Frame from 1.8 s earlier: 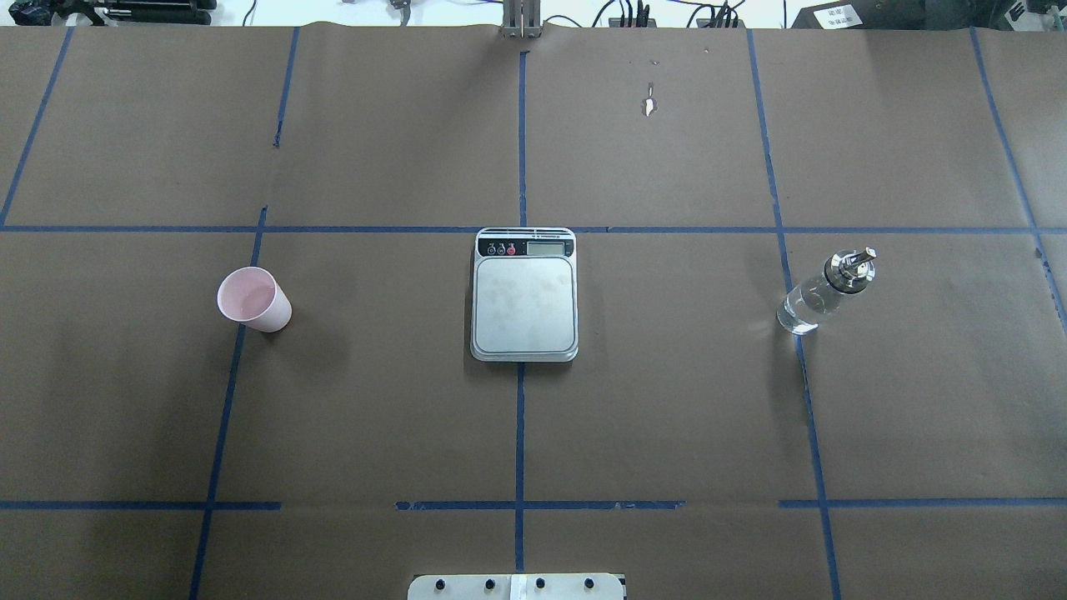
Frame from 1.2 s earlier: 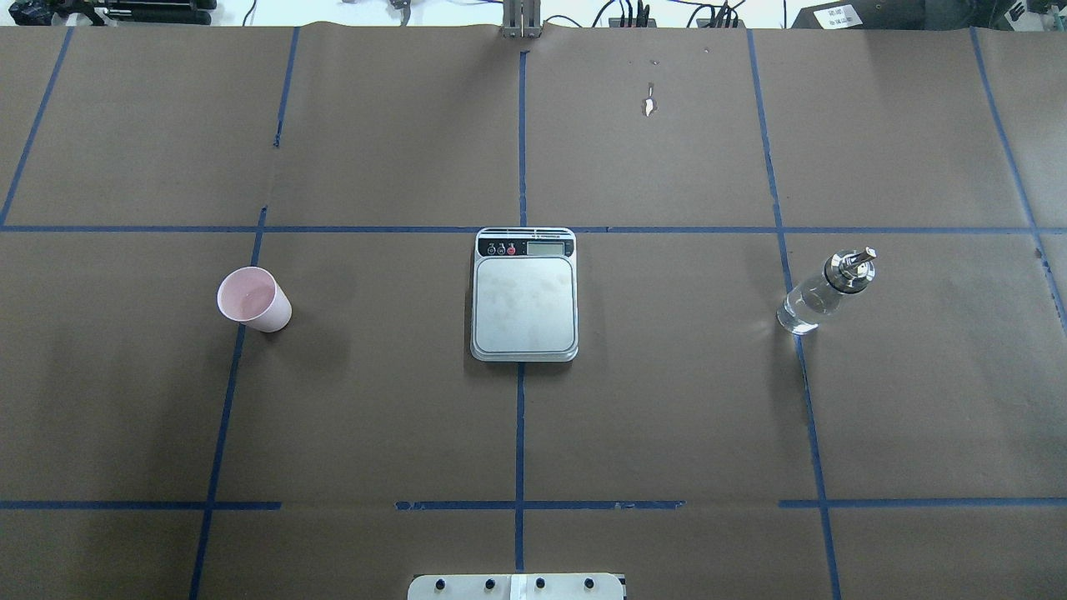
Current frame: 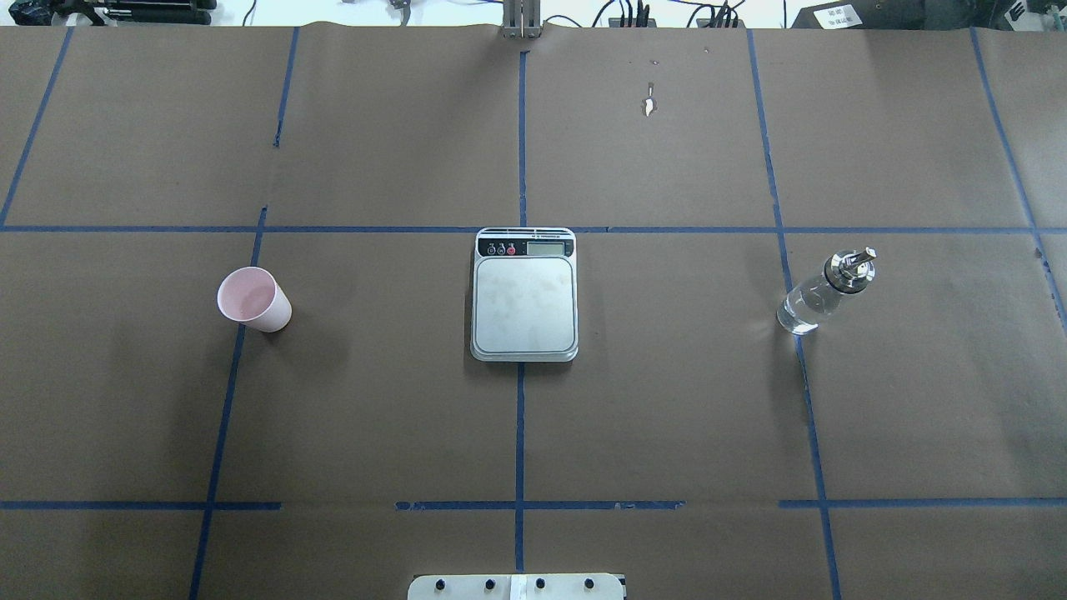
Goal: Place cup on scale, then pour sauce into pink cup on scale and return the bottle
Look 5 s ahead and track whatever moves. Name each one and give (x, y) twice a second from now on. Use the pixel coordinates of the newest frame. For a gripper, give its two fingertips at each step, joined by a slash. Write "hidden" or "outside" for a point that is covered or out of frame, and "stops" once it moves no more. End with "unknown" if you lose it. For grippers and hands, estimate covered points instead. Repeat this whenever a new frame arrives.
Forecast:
pink cup: (255, 298) (255, 298) (255, 298) (255, 298) (255, 298) (256, 297) (266, 283) (310, 275) (394, 275) (479, 275) (508, 276)
robot's left gripper: outside (121, 221)/(182, 227) (179, 266)/(235, 273) (197, 291)/(240, 295) (214, 297)/(251, 300) (224, 300)/(239, 301) (229, 293)/(231, 293) (272, 256)/(274, 256) (386, 278)/(388, 278) (485, 273)/(487, 273) (499, 280)/(501, 279)

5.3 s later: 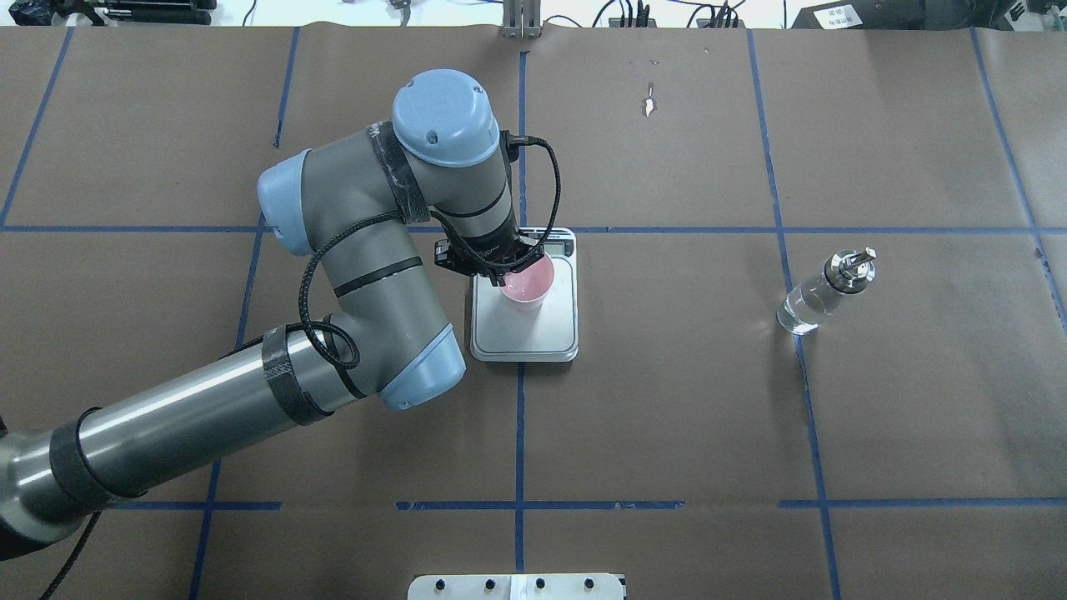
robot's left gripper: (497, 281)/(498, 281) (492, 281)/(504, 281) (465, 277)/(506, 275) (366, 247)/(417, 243) (312, 217)/(364, 214) (305, 210)/(357, 207) (303, 207)/(356, 204) stops
robot's right gripper: outside outside outside (1006, 255)/(1061, 247) (917, 223)/(972, 223) (880, 227)/(939, 226) (852, 275)/(919, 272) (834, 304)/(904, 305) (811, 310)/(879, 312) (795, 308)/(860, 310) (795, 314)/(861, 314)

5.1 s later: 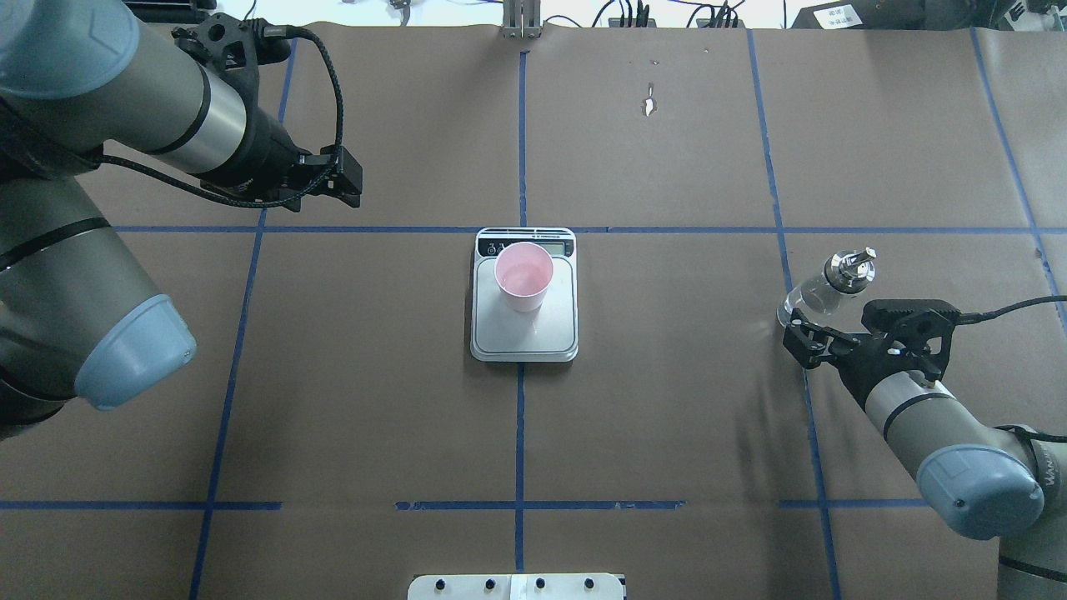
clear glass bottle with metal spout: (824, 293) (824, 293) (824, 293) (824, 293) (824, 293) (824, 293) (824, 293) (817, 287) (794, 269) (750, 249) (707, 247)
robot's left gripper: (300, 202)/(354, 199) (299, 201)/(353, 198) (298, 201)/(353, 198) (298, 201)/(353, 198) (298, 201)/(353, 198) (298, 201)/(352, 198) (298, 201)/(352, 197) (296, 198)/(350, 194) (291, 194)/(345, 191) (268, 189)/(322, 189) (256, 193)/(310, 194)
robot's right gripper: (795, 314)/(861, 314) (797, 313)/(863, 312) (787, 308)/(850, 308) (789, 304)/(852, 304) (787, 299)/(851, 300) (791, 290)/(854, 292) (787, 286)/(845, 287) (792, 282)/(835, 283) (765, 258)/(811, 256) (721, 242)/(768, 236) (688, 245)/(736, 232)

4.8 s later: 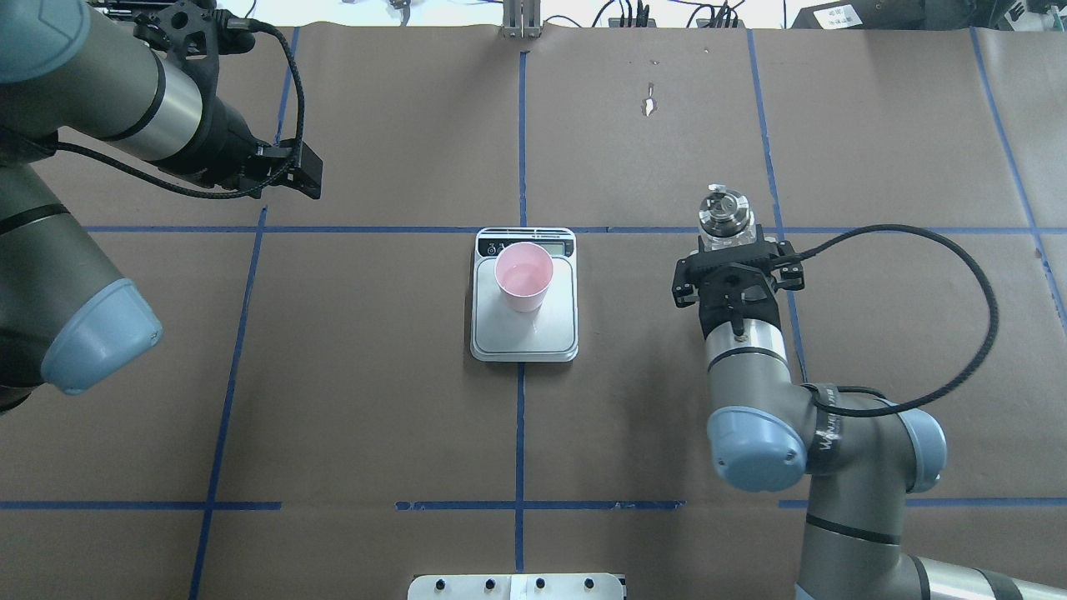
clear glass bottle with metal spout: (724, 240) (685, 257) (665, 271) (652, 274) (638, 272) (633, 265) (640, 260) (643, 259) stops
robot's left gripper: (261, 190)/(315, 191) (254, 194)/(309, 196) (253, 196)/(308, 198) (250, 199)/(306, 201) (248, 202)/(303, 204) (248, 202)/(303, 204) (250, 203)/(305, 205) (252, 207)/(307, 209) (254, 211)/(310, 212) (255, 214)/(312, 215) (249, 217)/(317, 218)
robot's right gripper: (704, 239)/(753, 229) (675, 261)/(720, 245) (658, 276)/(699, 257) (650, 279)/(686, 256) (641, 277)/(671, 251) (638, 269)/(663, 241) (647, 265)/(669, 236) (653, 264)/(671, 234) (657, 262)/(672, 231) stops

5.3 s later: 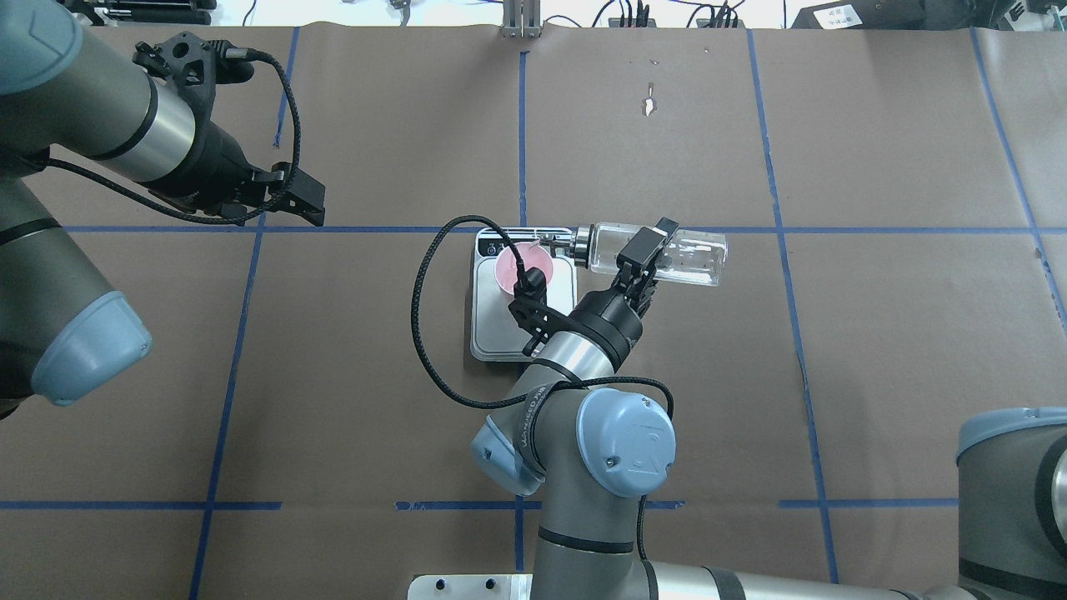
clear glass bottle with metal spout: (647, 253) (649, 253) (650, 252) (650, 250) (646, 243) (635, 241) (653, 235) (671, 229) (690, 224) (728, 238) (767, 253)
robot's right gripper: (664, 256)/(671, 223) (667, 256)/(673, 222) (670, 254)/(674, 219) (671, 253)/(674, 218) (665, 247)/(673, 212) (643, 248)/(659, 215) (637, 241)/(660, 210) (652, 241)/(686, 212) (678, 238)/(722, 216) (706, 244)/(756, 236) (736, 254)/(785, 254)

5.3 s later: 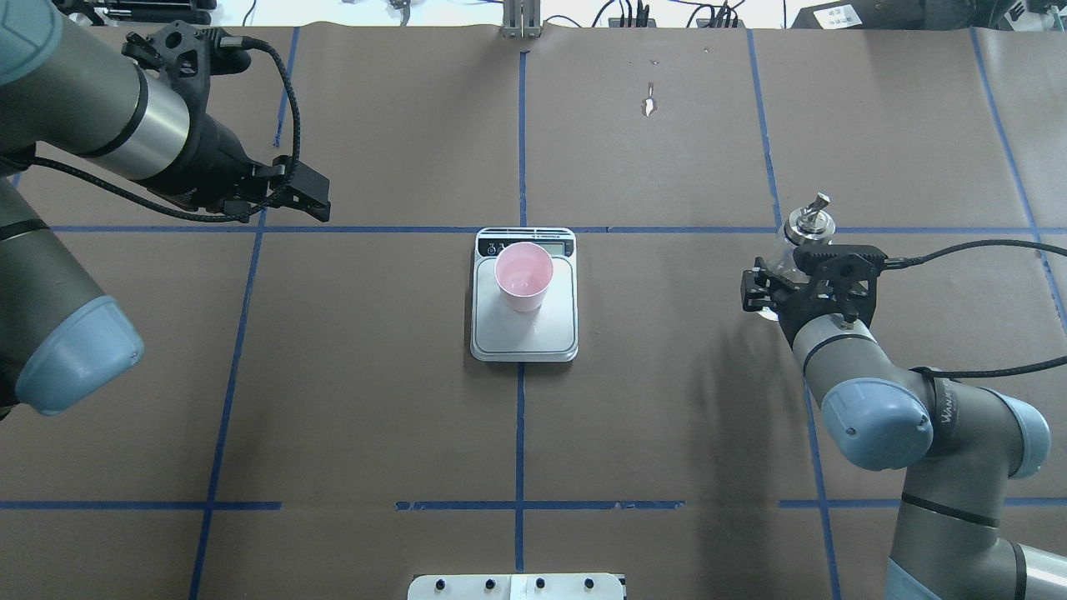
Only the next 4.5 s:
robot's left gripper: (251, 214)/(324, 213) (252, 212)/(325, 212) (249, 213)/(323, 213) (247, 214)/(321, 213) (248, 215)/(322, 214) (249, 214)/(323, 213) (248, 214)/(321, 214) (237, 212)/(310, 215) (182, 171)/(251, 188) (79, 151)/(149, 168)
robot's right gripper: (760, 262)/(806, 263) (773, 253)/(818, 255) (769, 259)/(813, 261) (764, 259)/(807, 261) (756, 263)/(819, 266) (759, 279)/(824, 280) (780, 311)/(846, 309) (818, 344)/(883, 339) (857, 337)/(922, 324) (938, 294)/(1000, 273)

